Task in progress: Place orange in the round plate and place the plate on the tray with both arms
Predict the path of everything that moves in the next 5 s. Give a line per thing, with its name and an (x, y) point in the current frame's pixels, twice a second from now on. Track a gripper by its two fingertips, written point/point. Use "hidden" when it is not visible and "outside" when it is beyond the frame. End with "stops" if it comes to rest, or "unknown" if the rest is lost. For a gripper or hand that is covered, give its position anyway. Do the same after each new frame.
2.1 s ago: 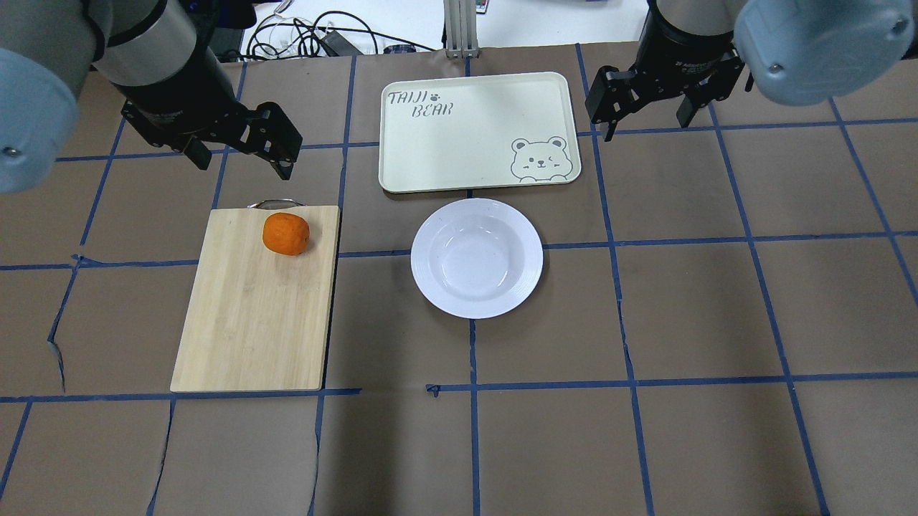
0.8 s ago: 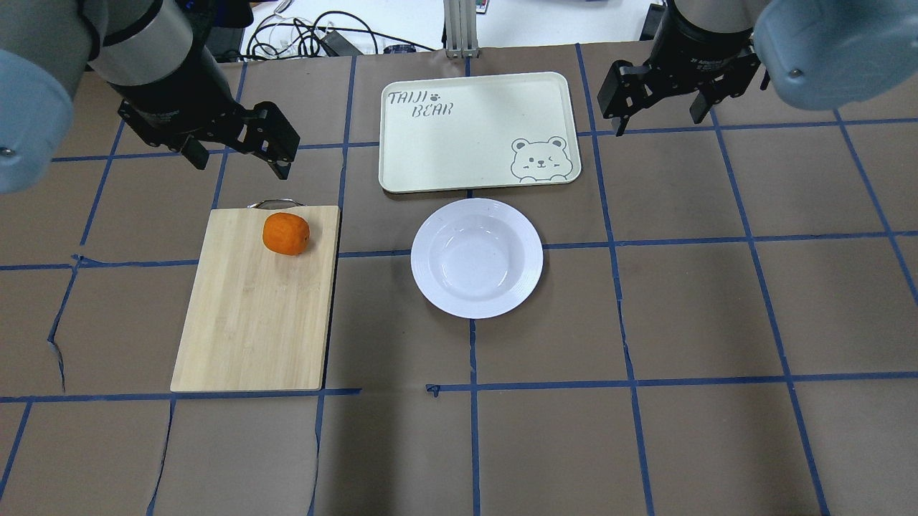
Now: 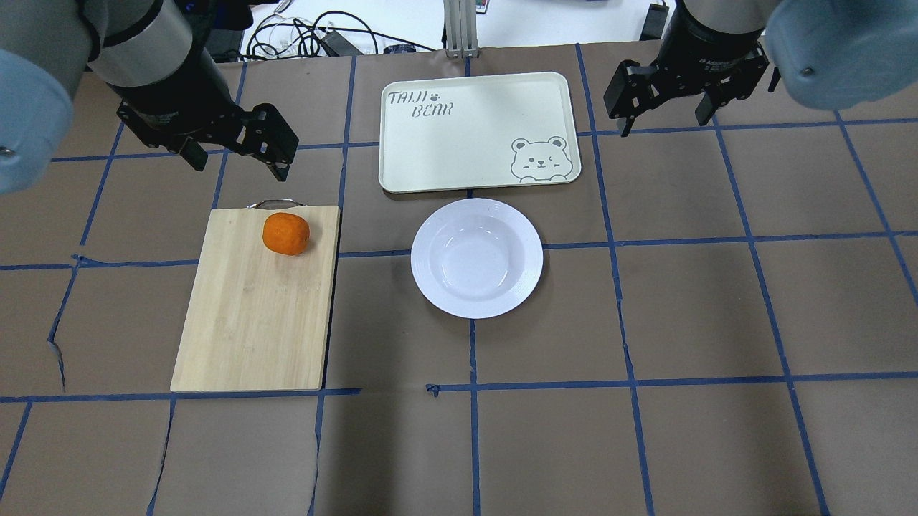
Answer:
orange: (285, 234) (285, 234) (285, 234) (285, 234) (285, 234) (285, 234) (285, 234) (285, 234) (329, 232) (375, 232) (459, 251)
robot's left gripper: (206, 165)/(281, 173) (197, 167)/(271, 174) (196, 171)/(271, 177) (197, 170)/(271, 176) (237, 176)/(300, 181) (248, 199)/(303, 208) (256, 224)/(307, 236) (262, 233)/(304, 243) (277, 224)/(314, 232) (355, 237)/(394, 238) (449, 263)/(488, 251)

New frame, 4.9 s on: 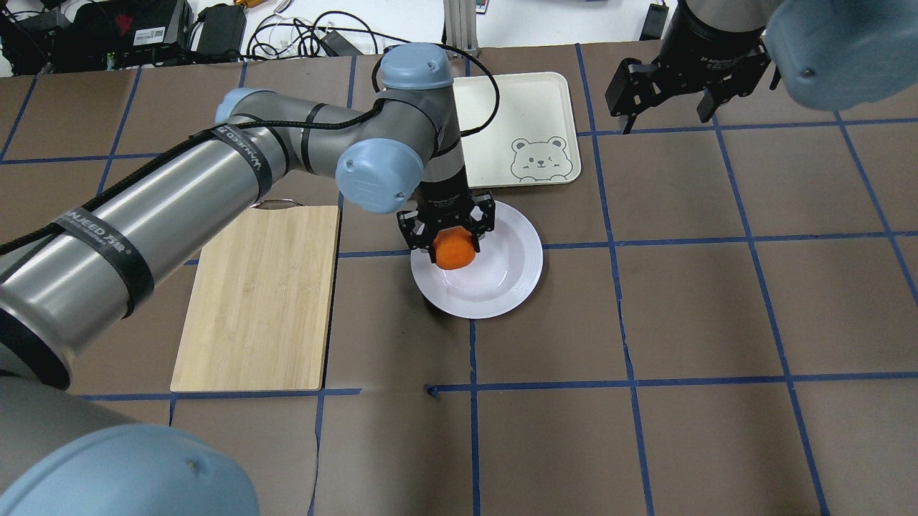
orange: (455, 248) (474, 261) (482, 267) (482, 267) (482, 267) (482, 267) (482, 267) (482, 267) (482, 265) (475, 236) (473, 169)
white round plate: (476, 258) (476, 258) (476, 258) (476, 258) (476, 258) (476, 258) (476, 258) (476, 258) (477, 257) (474, 231) (478, 173)
robot's left gripper: (435, 257)/(474, 248) (462, 277)/(500, 265) (441, 245)/(495, 230) (398, 202)/(464, 190) (369, 194)/(445, 188) (332, 205)/(406, 204) (254, 177)/(327, 175) (246, 176)/(319, 173) stops
robot's right gripper: (626, 127)/(698, 118) (626, 127)/(697, 118) (600, 136)/(667, 136) (565, 186)/(619, 194) (523, 234)/(568, 251) (508, 253)/(551, 271) (507, 259)/(546, 276) (507, 266)/(532, 276) (508, 270)/(516, 274) (510, 247)/(513, 249) (515, 182)/(518, 185)

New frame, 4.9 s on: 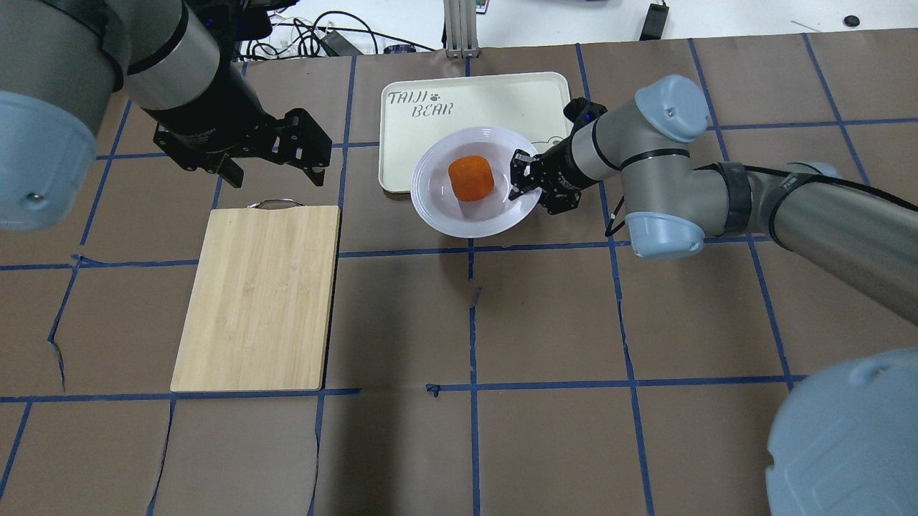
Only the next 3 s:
orange: (470, 178) (482, 133) (489, 110) (484, 128) stops
white round plate: (476, 182) (486, 137) (493, 113) (488, 120) stops
robot's right gripper: (512, 198)/(515, 200) (527, 129)/(529, 131) (525, 125)/(527, 127) (525, 123)/(548, 140) (568, 96)/(613, 109) (617, 85)/(683, 89) (633, 116)/(712, 115)

